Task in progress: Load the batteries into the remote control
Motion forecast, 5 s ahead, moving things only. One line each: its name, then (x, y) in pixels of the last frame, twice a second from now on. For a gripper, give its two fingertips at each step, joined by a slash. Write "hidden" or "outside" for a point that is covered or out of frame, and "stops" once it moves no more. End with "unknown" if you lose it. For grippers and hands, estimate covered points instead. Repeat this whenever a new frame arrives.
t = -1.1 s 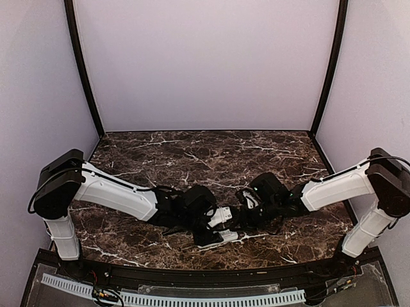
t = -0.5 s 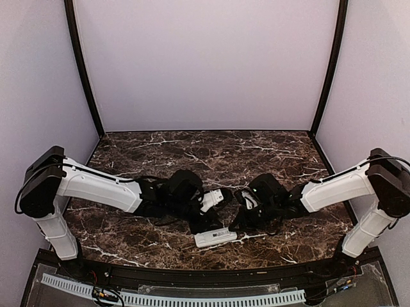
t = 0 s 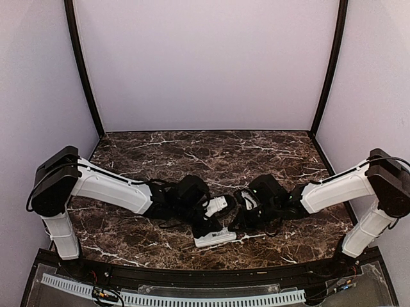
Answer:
white remote control: (215, 237) (214, 237) (214, 237) (214, 237) (214, 237) (214, 237) (214, 237) (216, 239) (207, 207) (196, 163) (193, 155)
robot's left gripper: (220, 229)/(221, 230) (222, 232)/(223, 232) (222, 235)/(222, 235) (220, 234)/(220, 235) (190, 160)/(205, 177) (145, 153)/(168, 165) (146, 158)/(168, 172) (146, 160)/(168, 174) (144, 154)/(162, 169) (179, 158)/(186, 181) (193, 149)/(199, 163)
robot's right gripper: (229, 229)/(229, 229) (227, 229)/(227, 229) (230, 230)/(232, 230) (232, 227)/(233, 228) (223, 210)/(236, 207) (199, 249)/(198, 225) (204, 250)/(202, 232) (204, 247)/(202, 235) (193, 199)/(197, 188) (188, 148)/(191, 143) (188, 141)/(189, 135)

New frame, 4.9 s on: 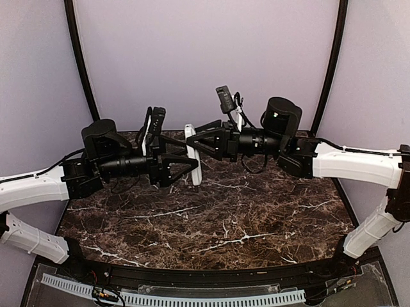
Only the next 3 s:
white remote control: (193, 155) (192, 154) (184, 181) (179, 206) (179, 211) stops
robot's left gripper: (191, 148)/(197, 163) (195, 151)/(199, 158) (179, 180)/(192, 180) (172, 210)/(185, 210) (167, 215)/(192, 215) (160, 186)/(187, 185) (86, 168)/(110, 159)
robot's right gripper: (188, 141)/(189, 135) (189, 139)/(190, 132) (207, 146)/(230, 143) (215, 159)/(238, 156) (215, 160)/(239, 157) (235, 155)/(257, 154) (299, 160)/(318, 165)

